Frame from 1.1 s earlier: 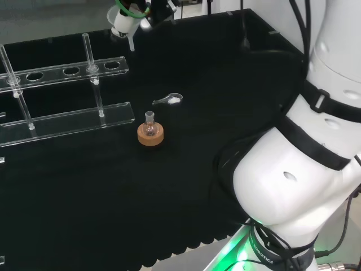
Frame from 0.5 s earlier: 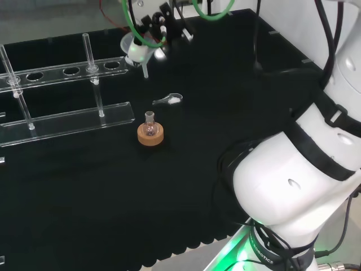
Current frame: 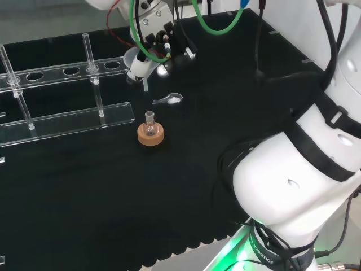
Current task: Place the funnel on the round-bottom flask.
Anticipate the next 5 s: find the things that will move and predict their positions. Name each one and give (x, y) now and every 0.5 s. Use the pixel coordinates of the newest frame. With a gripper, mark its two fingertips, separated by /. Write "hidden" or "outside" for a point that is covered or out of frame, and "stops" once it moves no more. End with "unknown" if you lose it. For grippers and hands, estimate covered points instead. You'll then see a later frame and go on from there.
translucent plastic funnel: (141, 66) (142, 77) (142, 86) (144, 91) (146, 95) (147, 100) (146, 96) (144, 92) (142, 88) (143, 91) (144, 94)
robot gripper: (134, 80)/(150, 66) (135, 91)/(151, 77) (134, 99)/(151, 86) (136, 103)/(152, 91) (138, 107)/(154, 95) (140, 111)/(156, 99) (139, 107)/(154, 95) (137, 104)/(153, 91) (135, 100)/(151, 88) (137, 103)/(152, 91) (138, 106)/(153, 94)

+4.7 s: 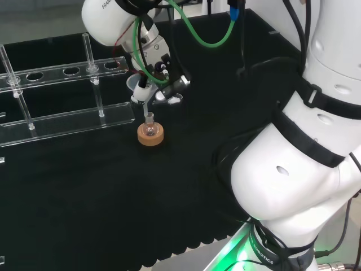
translucent plastic funnel: (143, 92) (145, 95) (143, 98) (142, 100) (143, 101) (144, 102) (145, 102) (145, 102) (145, 103) (145, 106) (145, 107)
robot gripper: (137, 104)/(152, 92) (139, 107)/(154, 95) (138, 110)/(153, 98) (138, 113)/(152, 100) (139, 114)/(153, 101) (141, 116)/(153, 102) (142, 115)/(155, 102) (142, 115)/(155, 102) (141, 116)/(154, 103) (139, 118)/(154, 105) (135, 120)/(157, 104)

